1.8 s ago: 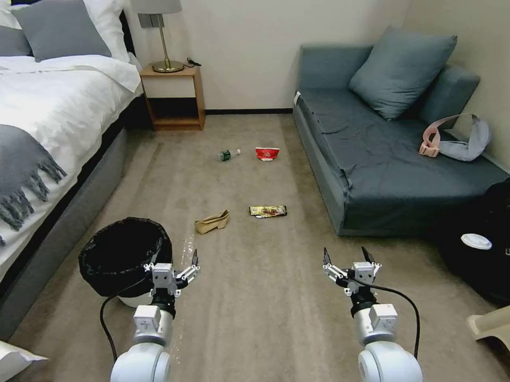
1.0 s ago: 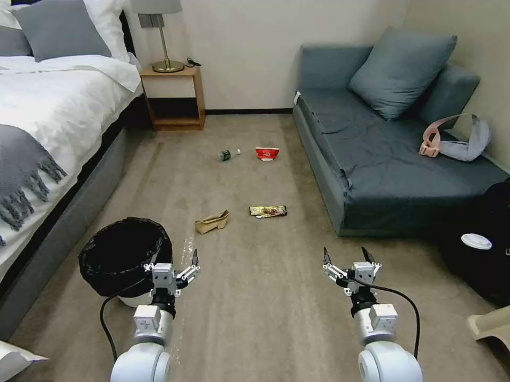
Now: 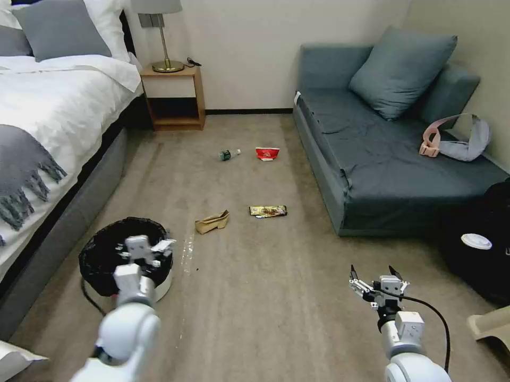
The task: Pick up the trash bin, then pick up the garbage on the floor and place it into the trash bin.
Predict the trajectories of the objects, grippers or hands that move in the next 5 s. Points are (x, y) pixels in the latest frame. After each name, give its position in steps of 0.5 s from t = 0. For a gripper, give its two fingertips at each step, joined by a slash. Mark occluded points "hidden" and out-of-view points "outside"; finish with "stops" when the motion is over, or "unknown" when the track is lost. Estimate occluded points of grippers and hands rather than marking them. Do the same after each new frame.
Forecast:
crumpled brown paper bag: (212, 222) (212, 222) (212, 222) (212, 222) (212, 222) (212, 222) (212, 222) (212, 222) (211, 225) (208, 246) (202, 276)
yellow snack wrapper: (268, 211) (268, 211) (268, 211) (268, 211) (268, 211) (268, 211) (268, 211) (268, 211) (268, 214) (268, 232) (270, 258)
plastic bottle with green label: (229, 155) (229, 155) (229, 155) (229, 155) (229, 155) (229, 155) (229, 155) (229, 155) (228, 157) (226, 167) (224, 180)
robot's left gripper: (133, 237)/(170, 232) (78, 251)/(117, 243) (68, 257)/(104, 249) (78, 264)/(105, 258) (90, 258)/(98, 257) (88, 251)/(90, 251) (91, 246)/(93, 246) (87, 247)/(89, 246) (88, 247)/(90, 247) (87, 246)/(89, 245) (89, 242)/(91, 242)
robot's right gripper: (391, 269)/(353, 268) (396, 276)/(357, 274) (395, 278)/(356, 275) (390, 281)/(351, 278) (383, 284)/(346, 281) (381, 282)/(344, 278) (384, 277)/(346, 275) (374, 277)/(338, 277) (370, 280)/(335, 280) (369, 278)/(334, 279) (364, 278)/(330, 279)

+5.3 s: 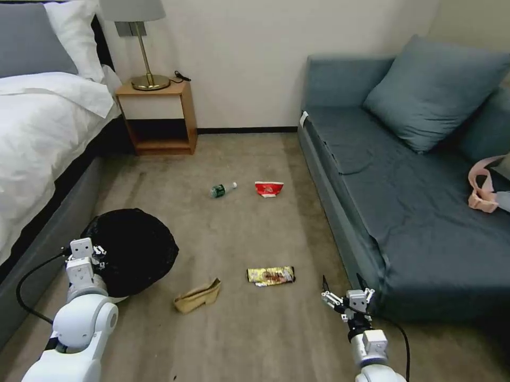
white trash bin with black liner: (127, 255) (112, 254) (97, 253) (92, 252) (92, 257) (97, 258) (104, 259) (111, 259) (113, 260) (117, 260) (121, 260)
crumpled brown paper bag: (198, 296) (196, 307) (194, 318) (194, 321) (194, 321) (198, 314) (204, 305) (209, 297) (194, 276) (159, 248) (137, 234)
yellow snack wrapper: (271, 276) (271, 286) (272, 295) stops
plastic bottle with green label: (222, 189) (221, 194) (220, 200) stops
robot's left gripper: (88, 242)/(90, 241) (78, 243)/(80, 243) (51, 239)/(53, 238) (46, 242)/(48, 242) (43, 247)/(45, 246) (52, 248)/(54, 248) (65, 247)/(67, 247) (76, 247)/(78, 247) (75, 249)/(77, 249) (78, 247)/(80, 247) (89, 244)/(91, 244)
robot's right gripper: (358, 277)/(324, 279) (343, 269)/(312, 276) (296, 239)/(276, 259) (227, 265)/(217, 294) (204, 282)/(198, 312) (206, 300)/(204, 330) (206, 303)/(204, 316) (216, 301)/(216, 301) (229, 277)/(229, 277) (197, 228)/(197, 228) (140, 245)/(140, 246)

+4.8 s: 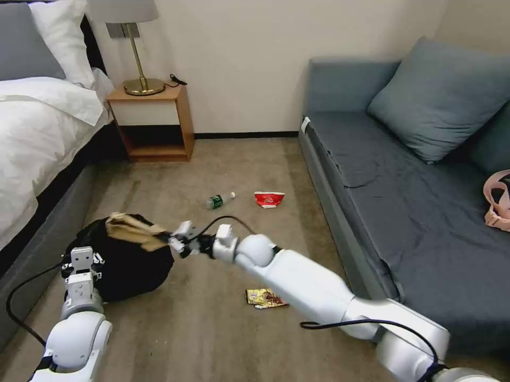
white trash bin with black liner: (119, 259) (124, 261) (122, 260) (121, 261) (120, 263) (121, 266) (123, 268) stops
crumpled brown paper bag: (137, 232) (136, 239) (139, 267) (137, 269) (135, 271) (136, 274) (137, 276) stops
yellow snack wrapper: (272, 297) hidden hidden hidden (272, 297) (272, 297) (272, 297) (270, 295) (269, 290) (267, 285) (250, 268)
robot's left gripper: (85, 245)/(87, 245) (92, 248)/(94, 247) (90, 246)/(91, 246) (84, 248)/(86, 248) (86, 249)/(88, 249) (89, 253)/(91, 253) (90, 255)/(92, 255) stops
robot's right gripper: (156, 237)/(156, 237) (152, 248)/(152, 249) (156, 251)/(147, 266) (223, 259)/(214, 286) (272, 274)/(264, 301) (284, 282)/(277, 310) (292, 282)/(286, 309) (283, 280)/(276, 306) (278, 284)/(274, 300) (275, 289)/(274, 292) (268, 281)/(268, 281)

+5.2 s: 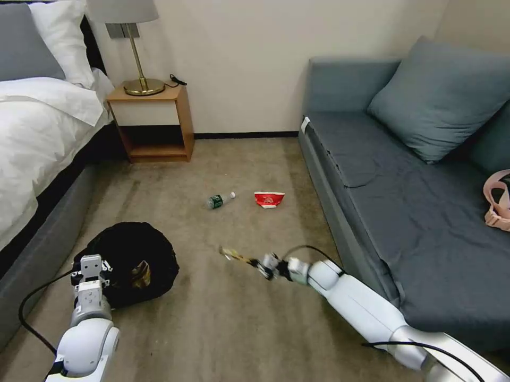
white trash bin with black liner: (125, 266) (131, 264) (137, 260) (141, 259) (139, 259) (139, 257) (128, 255) (117, 258) stops
crumpled brown paper bag: (141, 275) (147, 274) (155, 271) (158, 268) (155, 268) (158, 260) (151, 255) (139, 260) (138, 261) stops
yellow snack wrapper: (239, 257) (164, 239) (135, 244) (144, 246) (153, 266) hidden hidden hidden hidden hidden hidden
plastic bottle with green label: (220, 201) (220, 201) (220, 201) (220, 201) (220, 201) (220, 201) (220, 201) (220, 202) (219, 210) (217, 221) (215, 235)
robot's left gripper: (93, 253)/(95, 253) (98, 254)/(100, 254) (108, 249)/(110, 249) (110, 245)/(112, 245) (107, 247)/(109, 247) (100, 249)/(102, 248) (87, 253)/(88, 252) (71, 253)/(73, 252) stops
robot's right gripper: (254, 267)/(253, 267) (168, 252)/(168, 252) (143, 250)/(143, 250) (161, 258)/(159, 261) (171, 239)/(157, 254) (253, 202)/(226, 211) (284, 210)/(256, 214) (281, 223)/(254, 225) (277, 227)/(251, 231) (272, 229)/(246, 234) (270, 231)/(243, 237)

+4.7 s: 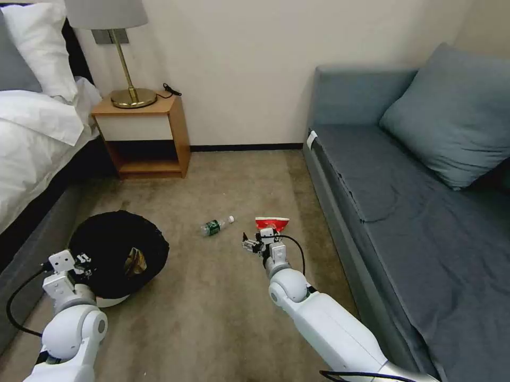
white trash bin with black liner: (117, 259) (116, 259) (114, 262) (115, 261) (116, 260) (113, 258) (113, 258) (115, 253) (102, 251) (73, 256) (67, 260)
crumpled brown paper bag: (135, 262) (133, 263) (131, 266) (132, 265) (132, 264) (128, 263) (127, 264) (131, 259) (117, 258) (87, 264) (79, 269)
plastic bottle with green label: (216, 226) (214, 240) (213, 258) (210, 280) (207, 297) stops
robot's left gripper: (75, 251)/(76, 250) (72, 253)/(74, 252) (70, 255)/(72, 254) (71, 255)/(73, 254) (73, 252)/(75, 252) (71, 249)/(73, 248) (74, 250)/(76, 249) (75, 246)/(77, 246) (59, 241)/(61, 240) (22, 246)/(24, 246) (15, 250)/(18, 249)
robot's right gripper: (271, 229)/(245, 234) (268, 234)/(242, 240) (266, 236)/(240, 242) (261, 241)/(235, 249) (241, 238)/(218, 254) (217, 246)/(210, 272) (217, 264)/(219, 291) (238, 268)/(240, 293) (218, 259)/(219, 285) (210, 258)/(213, 285) (212, 264)/(215, 291)

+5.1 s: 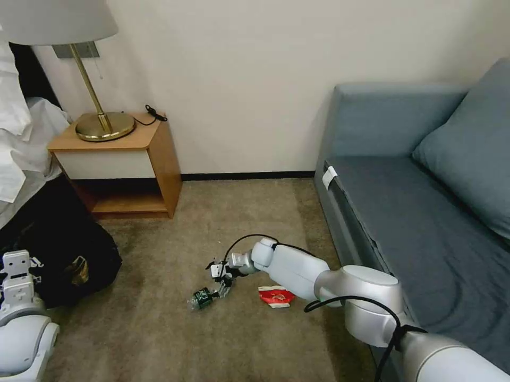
white trash bin with black liner: (65, 261) (70, 263) (75, 264) (76, 265) (75, 264) (78, 261) (87, 253) (97, 249) (107, 248) (116, 247) (113, 250)
crumpled brown paper bag: (77, 270) (83, 270) (88, 270) (89, 270) (88, 269) (91, 267) (101, 261) (111, 257) (122, 258) (133, 258) (129, 259)
plastic bottle with green label: (207, 297) (208, 296) (208, 298) (210, 300) (212, 299) (200, 281) (166, 234) (142, 211) (134, 224) (125, 237) (118, 262)
robot's left gripper: (17, 250)/(19, 250) (24, 250)/(26, 250) (29, 253)/(31, 252) (26, 253)/(28, 252) (25, 252)/(28, 251) (25, 251)/(27, 250) (33, 241)/(35, 241) (55, 235)/(57, 235) (71, 232)/(73, 232) (79, 236)/(81, 235) (74, 240)/(76, 240)
robot's right gripper: (209, 268)/(211, 295) (210, 278)/(212, 305) (214, 281)/(216, 309) (215, 290)/(216, 312) (216, 298)/(217, 306) (218, 286)/(218, 291) (183, 228)/(181, 232) (142, 212)/(140, 216) (133, 226)/(130, 229) (146, 235)/(134, 250) (147, 222)/(131, 251)

